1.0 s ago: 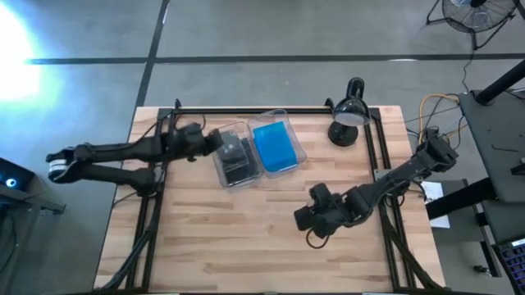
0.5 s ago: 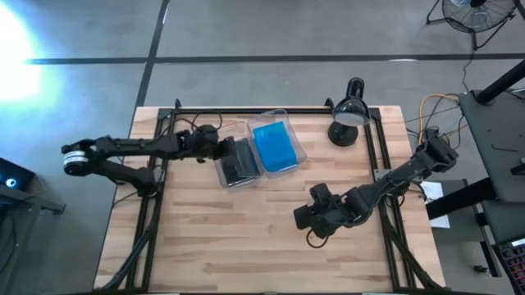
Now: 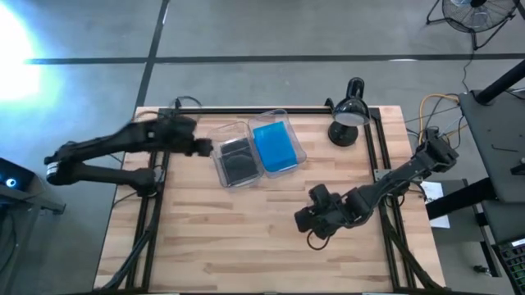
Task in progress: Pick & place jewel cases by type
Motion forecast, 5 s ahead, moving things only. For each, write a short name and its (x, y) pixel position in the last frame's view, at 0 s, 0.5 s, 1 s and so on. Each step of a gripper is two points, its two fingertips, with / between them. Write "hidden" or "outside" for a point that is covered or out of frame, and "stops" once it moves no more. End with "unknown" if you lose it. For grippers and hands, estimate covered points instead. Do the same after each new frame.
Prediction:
robot's left gripper: (206, 148)/(212, 149) (206, 139)/(209, 142) (227, 166)/(227, 169) (208, 158)/(208, 162) (201, 151)/(201, 157) (197, 148)/(197, 153) (199, 153)/(200, 157) (199, 152)/(199, 156) (196, 144)/(197, 149) (191, 143)/(192, 151) (202, 159)/(202, 166)
robot's right gripper: (298, 213)/(308, 209) (298, 224)/(304, 214) (299, 211)/(293, 205) (311, 180)/(309, 172) (324, 177)/(322, 169) (323, 184)/(322, 177) (334, 178)/(331, 170) (333, 181)/(330, 173) stops

